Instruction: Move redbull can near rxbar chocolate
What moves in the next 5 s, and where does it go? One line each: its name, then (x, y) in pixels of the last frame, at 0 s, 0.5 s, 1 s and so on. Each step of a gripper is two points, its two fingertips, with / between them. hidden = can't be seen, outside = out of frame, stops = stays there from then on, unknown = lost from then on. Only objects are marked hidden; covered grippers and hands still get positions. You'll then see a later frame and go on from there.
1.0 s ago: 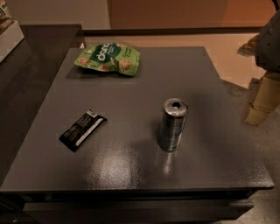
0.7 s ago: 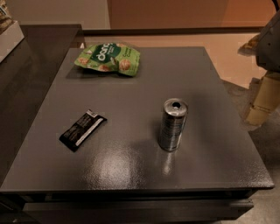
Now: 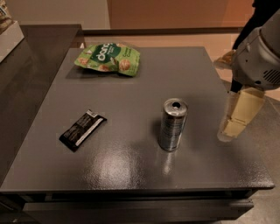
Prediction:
silver Red Bull can: (173, 125) (173, 125) (173, 125) (173, 125) (174, 124) (174, 120) (161, 111) (142, 104) (122, 104) (110, 111) (103, 115)
robot gripper with tan fingers: (224, 137)/(215, 64) (207, 144)/(198, 72) (190, 149)/(180, 78) (178, 151)/(169, 86) (170, 139)/(165, 94) (166, 128)/(164, 97) (152, 117)/(151, 88) (132, 109)/(132, 80) (111, 109)/(111, 80) (97, 116)/(98, 86) (89, 120)/(89, 92)

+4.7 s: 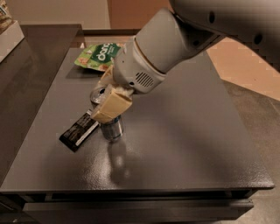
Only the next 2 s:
silver Red Bull can: (107, 114) (100, 116) (97, 118) stops
robot gripper with tan fingers: (94, 118)/(94, 89) (86, 121)/(87, 93) (82, 123)/(84, 95) (81, 128)/(84, 93) (82, 141)/(87, 84)

